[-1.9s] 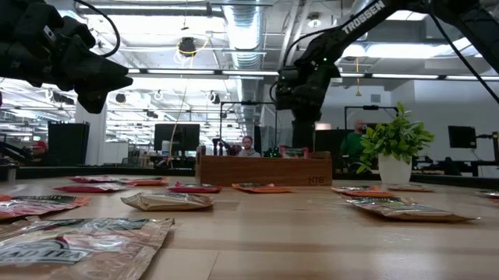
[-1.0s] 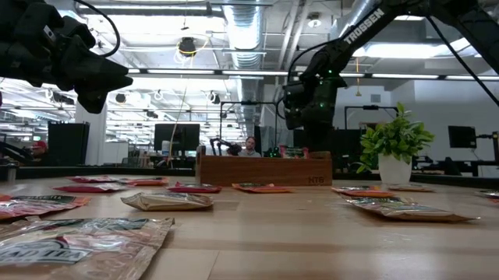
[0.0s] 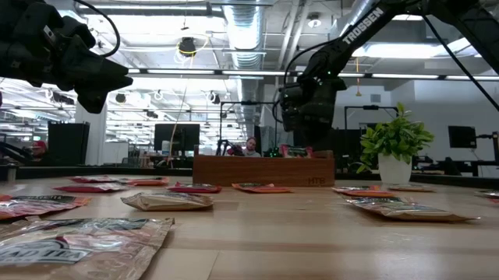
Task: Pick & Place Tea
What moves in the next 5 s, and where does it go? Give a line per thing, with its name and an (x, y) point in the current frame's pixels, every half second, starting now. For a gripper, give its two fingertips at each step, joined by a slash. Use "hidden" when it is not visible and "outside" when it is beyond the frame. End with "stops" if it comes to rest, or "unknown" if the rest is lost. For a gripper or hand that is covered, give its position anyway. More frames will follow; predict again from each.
robot's right gripper: (310, 166)/(310, 168) (312, 164)/(312, 167) (326, 166)/(326, 168) (401, 94)/(399, 100) outside outside outside outside outside outside outside

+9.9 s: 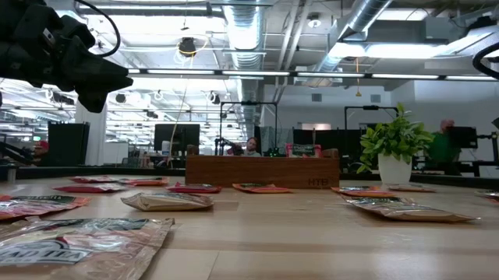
red tea packet: hidden hidden hidden hidden hidden hidden (402, 95) (327, 105) (298, 120) (301, 133) (304, 145)
robot's right gripper: outside outside outside outside outside outside (439, 89)/(439, 89) (331, 101)/(331, 101) (302, 116)/(302, 116) (307, 119)/(307, 119) (312, 135)/(312, 135)

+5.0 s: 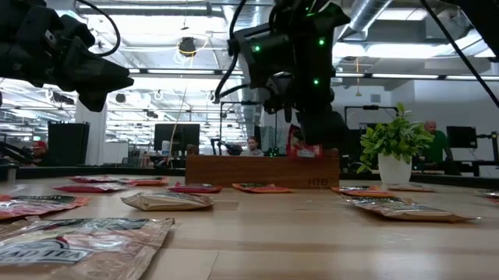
red tea packet: (304, 145) (305, 147) (306, 148) (304, 156) (304, 159) stops
robot's left gripper: (132, 84)/(128, 77) (132, 84)/(128, 77) (132, 84)/(128, 77) (132, 84)/(128, 77) (132, 84)/(128, 77) (132, 84)/(128, 77) (132, 84)/(128, 77) (132, 84)/(128, 77) (132, 83)/(128, 75) (134, 67)/(130, 57) (135, 56)/(131, 44)
robot's right gripper: (312, 135)/(312, 135) (315, 140)/(315, 140) (314, 141)/(314, 141) (311, 147)/(311, 146) (312, 147)/(311, 144) (315, 146)/(314, 144) (312, 134)/(312, 131) (295, 79)/(295, 77) (325, 22)/(325, 24) outside outside

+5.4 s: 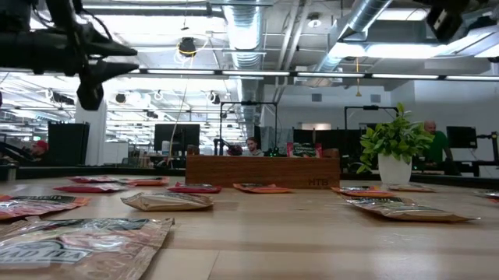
red tea packet: (95, 180) (95, 180) (95, 180) (95, 180) (95, 180) (95, 180) (95, 180) (95, 180) (98, 170) (101, 160) (153, 112)
robot's left gripper: (138, 63)/(137, 51) (146, 56)/(147, 48) (140, 88)/(138, 87) (128, 105)/(125, 102) (114, 114)/(111, 112) (125, 148)/(119, 147) (126, 162)/(118, 162) (122, 179)/(114, 179) (115, 186)/(110, 187) (108, 171)/(108, 171) (151, 95)/(151, 95)
robot's right gripper: outside outside outside (404, 23)/(404, 23) (391, 84)/(391, 84) (384, 95)/(384, 95) (384, 96)/(384, 96) (386, 99)/(386, 99) (386, 99)/(386, 99) (386, 99)/(386, 99) (376, 92)/(376, 92)

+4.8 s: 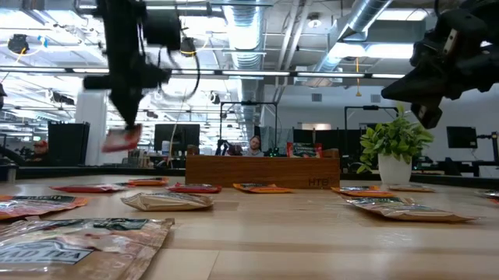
red tea packet: (122, 138) (199, 73) (283, 74) (303, 80) (318, 85) (316, 88) (315, 91) (306, 90) (306, 91) (311, 107) (307, 127)
robot's left gripper: (129, 127)/(129, 127) (199, 63)/(199, 63) (279, 58)/(279, 58) (316, 63)/(316, 63) (312, 67)/(312, 67) (309, 69)/(309, 69) (309, 70)/(309, 70) (311, 67)/(311, 67) (313, 65)/(312, 68) (261, 79)/(259, 84) (217, 96)/(217, 98)
robot's right gripper: (381, 96)/(381, 96) (373, 85)/(373, 85) (371, 82)/(371, 82) (354, 47)/(353, 56) (326, 52)/(326, 61) (310, 62)/(312, 68) (312, 66)/(312, 66) (315, 72)/(315, 72) (315, 73)/(315, 73) (320, 85)/(320, 85) (311, 110)/(311, 110)

